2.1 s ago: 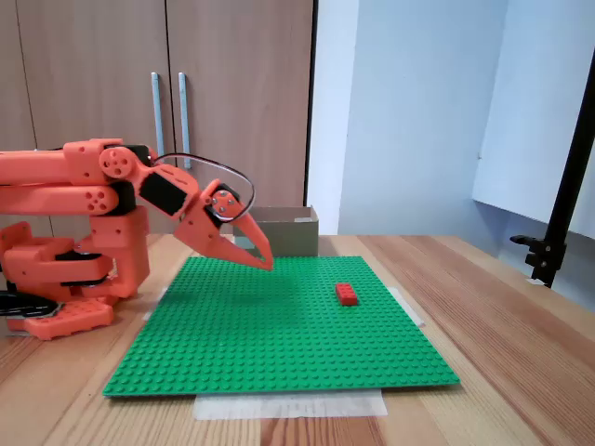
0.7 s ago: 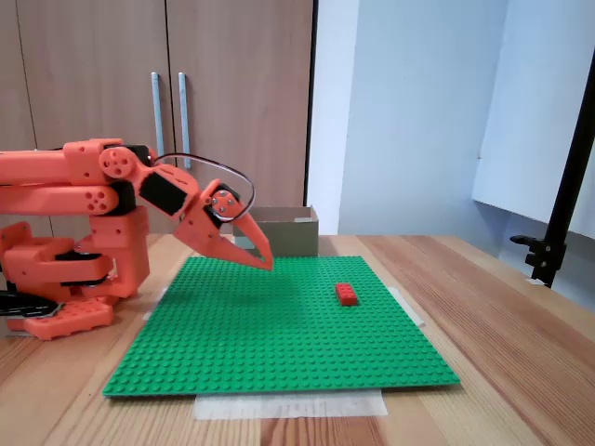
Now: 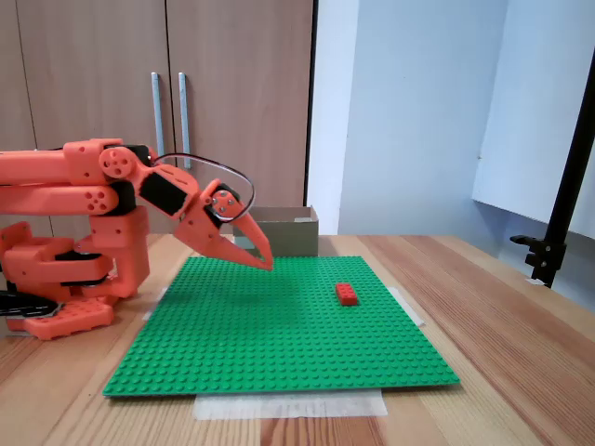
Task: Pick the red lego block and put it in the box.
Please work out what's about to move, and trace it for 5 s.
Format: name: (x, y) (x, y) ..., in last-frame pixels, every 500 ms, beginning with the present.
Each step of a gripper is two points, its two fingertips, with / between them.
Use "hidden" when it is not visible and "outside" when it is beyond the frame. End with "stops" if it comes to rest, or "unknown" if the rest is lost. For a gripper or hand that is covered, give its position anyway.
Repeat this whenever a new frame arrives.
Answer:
gripper: (270, 269)/(271, 266) (270, 269)/(271, 266) (270, 269)/(271, 266) (268, 273)/(270, 271) (266, 277)/(269, 274) (282, 256)/(285, 253) (301, 247)/(305, 244) (318, 249)/(322, 246) (336, 253)/(339, 249) (331, 265)/(346, 260) (327, 276)/(352, 272)

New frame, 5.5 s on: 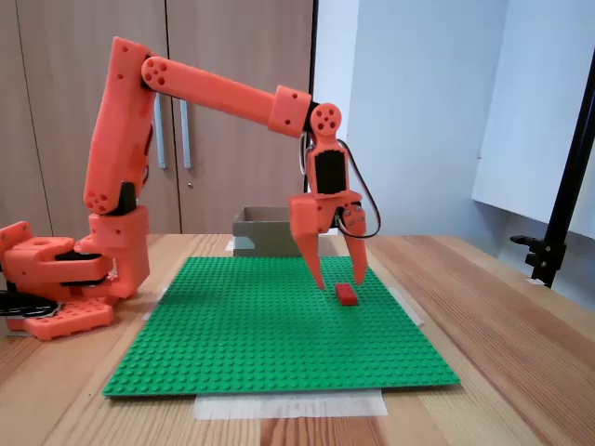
red lego block: (346, 295) (346, 295) (346, 295) (346, 295) (347, 295) (347, 295) (348, 273) (351, 245) (348, 215) (322, 184) (295, 176)
gripper: (323, 288)/(359, 283) (332, 290)/(368, 284) (333, 295)/(368, 289) (334, 295)/(367, 290) (335, 295)/(366, 291) (336, 295)/(356, 292) (339, 273)/(356, 271) (341, 246)/(358, 243) (339, 215)/(355, 212) (314, 185)/(328, 180) (289, 177)/(300, 172)

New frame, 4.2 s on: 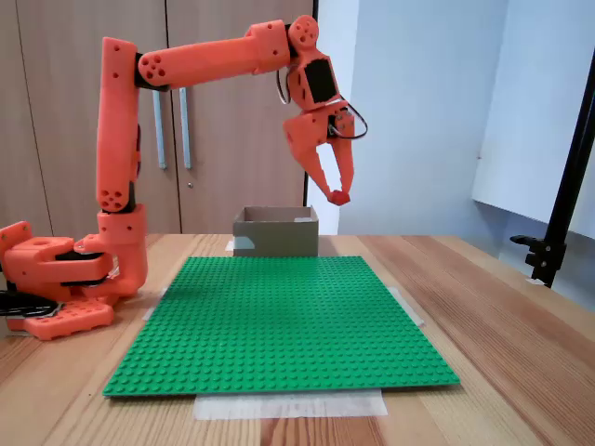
red lego block: (338, 198) (311, 175) (284, 177) (277, 183) (276, 186) (276, 191) (275, 196) hidden hidden hidden hidden
gripper: (330, 198)/(345, 194) (304, 176)/(317, 171) (278, 177)/(289, 173) (272, 183)/(282, 180) (271, 186)/(282, 182) (271, 191)/(281, 187) (271, 196)/(281, 193) (271, 201)/(282, 196) (279, 188)/(285, 184) (286, 170)/(289, 167) (290, 185)/(293, 181)

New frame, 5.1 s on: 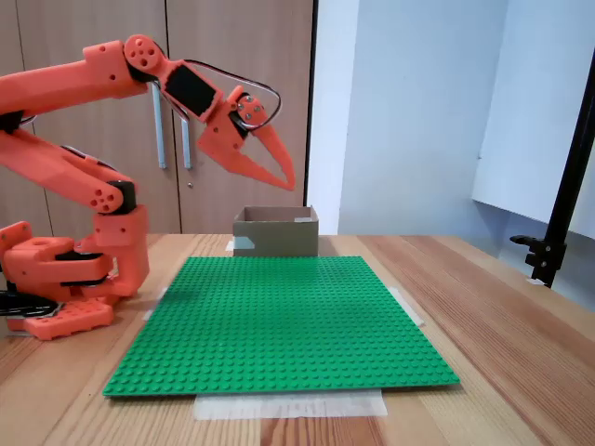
gripper: (291, 190)/(294, 186) (278, 233)/(281, 230) (265, 270)/(268, 268) stops

